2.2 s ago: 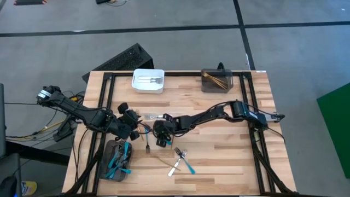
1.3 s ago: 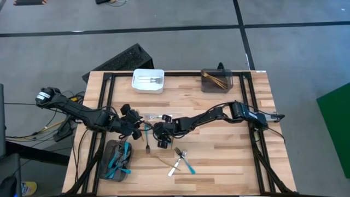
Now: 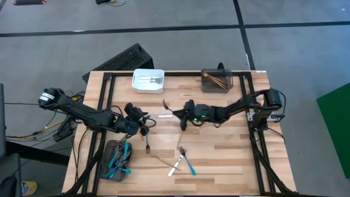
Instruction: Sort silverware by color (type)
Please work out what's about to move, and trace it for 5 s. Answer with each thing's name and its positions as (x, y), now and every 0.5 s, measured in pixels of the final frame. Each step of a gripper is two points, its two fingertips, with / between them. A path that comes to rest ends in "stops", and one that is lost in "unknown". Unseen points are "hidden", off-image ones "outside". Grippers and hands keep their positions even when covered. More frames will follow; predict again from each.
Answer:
teal-handled fork: (172, 112) (174, 121) (175, 131) (175, 138) (168, 136) (160, 133) (146, 138) (123, 152) (114, 154) stops
robot's left gripper: (148, 113)/(150, 115) (169, 125)/(169, 128) (171, 132)/(171, 136) (172, 129)/(171, 136) (173, 133)/(172, 137) (172, 134)/(172, 134) (140, 135)/(140, 135) (125, 146)/(125, 146) (120, 143)/(121, 145) (125, 140)/(125, 142) (134, 119)/(135, 122)
robot's right gripper: (173, 114)/(173, 113) (170, 133)/(170, 132) (176, 140)/(176, 140) (177, 139)/(177, 139) (176, 138)/(176, 137) (176, 138)/(174, 136) (173, 125)/(173, 121) (173, 125)/(173, 121) (173, 125)/(173, 121) (178, 127)/(179, 124) (185, 122)/(188, 120)

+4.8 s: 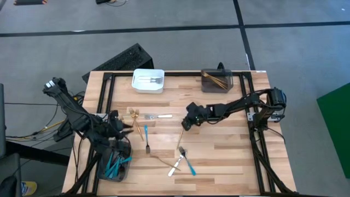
gold fork: (180, 136) (180, 136) (180, 136) (180, 136) (180, 137) (186, 133) (191, 122) (198, 102) (208, 83) (215, 80) (215, 80)
robot's left gripper: (133, 126)/(133, 129) (131, 111)/(133, 113) (135, 111)/(137, 113) (146, 112)/(148, 114) (148, 113)/(149, 115) (148, 112)/(149, 114) (148, 112)/(149, 114) (147, 109)/(149, 111) stops
robot's right gripper: (183, 120)/(185, 118) (183, 124)/(185, 122) (184, 111)/(187, 109) (186, 123)/(191, 121) (181, 128)/(187, 125) (186, 125)/(190, 123) (190, 121)/(190, 120) (197, 93)/(198, 93) (207, 82)/(207, 82) (210, 78)/(212, 76) (200, 84)/(202, 81)

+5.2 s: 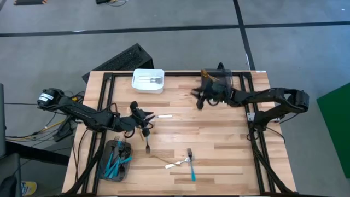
teal-handled fork: (191, 164) (191, 164) (191, 164) (191, 164) (190, 165) (187, 167) (188, 162) (189, 149) (185, 130) (180, 128) (174, 127)
robot's left gripper: (154, 113)/(155, 115) (161, 131)/(160, 134) (162, 124)/(163, 127) (163, 121)/(164, 124) (163, 122)/(163, 125) (163, 121)/(163, 124) (163, 121)/(163, 124) (162, 122)/(162, 124) (165, 124)/(165, 127) (173, 123)/(174, 127) (176, 127)/(175, 130)
robot's right gripper: (190, 93)/(192, 90) (187, 133)/(186, 129) (192, 147)/(193, 143) (195, 152)/(199, 148) (187, 157)/(191, 154) (184, 159)/(187, 156) (186, 154)/(186, 154) (180, 145)/(180, 145) (182, 127)/(182, 127) (177, 123)/(177, 123) (173, 126)/(173, 125)

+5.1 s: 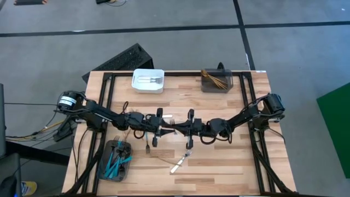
teal-handled fork: (173, 127) (159, 127) (144, 127) (130, 145) (122, 153) stops
robot's left gripper: (175, 128)/(175, 130) (173, 126)/(173, 126) (145, 131)/(145, 131) (131, 148)/(131, 148) (123, 153)/(123, 153) (119, 152)/(119, 153) (123, 144)/(124, 148) (138, 143)/(137, 147) (148, 138)/(147, 142) (150, 136)/(148, 140) (147, 136)/(144, 140)
robot's right gripper: (172, 126)/(172, 126) (173, 124)/(174, 120) (176, 124)/(178, 119) (175, 124)/(177, 120) (175, 121)/(177, 116) (175, 122)/(177, 117) (176, 119)/(178, 115) (169, 125)/(170, 121) (182, 134)/(183, 129) (186, 139)/(187, 134) (187, 139)/(188, 133)

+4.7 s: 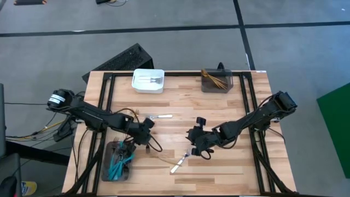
teal-handled fork: (147, 140) (147, 140) (147, 140) (147, 140) (148, 139) (152, 135) (156, 130) (161, 125) (166, 120) (167, 124) (168, 131)
robot's left gripper: (150, 136)/(147, 140) (147, 137)/(144, 141) (141, 147)/(138, 150) (149, 142)/(145, 145) (149, 140)/(146, 142) (151, 139)/(151, 139) (167, 122)/(167, 122) (167, 117)/(167, 117) (168, 119)/(168, 119) (168, 127)/(168, 127) (160, 138)/(160, 140)
robot's right gripper: (186, 138)/(187, 133) (187, 138)/(188, 133) (186, 138)/(188, 132) (186, 137)/(187, 132) (187, 137)/(188, 132) (188, 132)/(189, 128) (201, 120)/(204, 116) (178, 127)/(179, 121) (165, 130)/(166, 123) (165, 123)/(165, 123) (167, 137)/(167, 135)

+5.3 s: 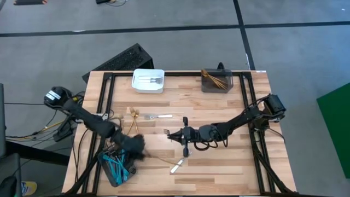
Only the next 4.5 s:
robot's left gripper: (145, 158)/(145, 160) (124, 178)/(123, 180) (131, 162)/(130, 165) (137, 143)/(136, 146) (133, 170)/(132, 172) (125, 173)/(125, 173) (132, 171)/(132, 171) (151, 132)/(151, 133) (164, 124)/(164, 132) (166, 121)/(166, 127)

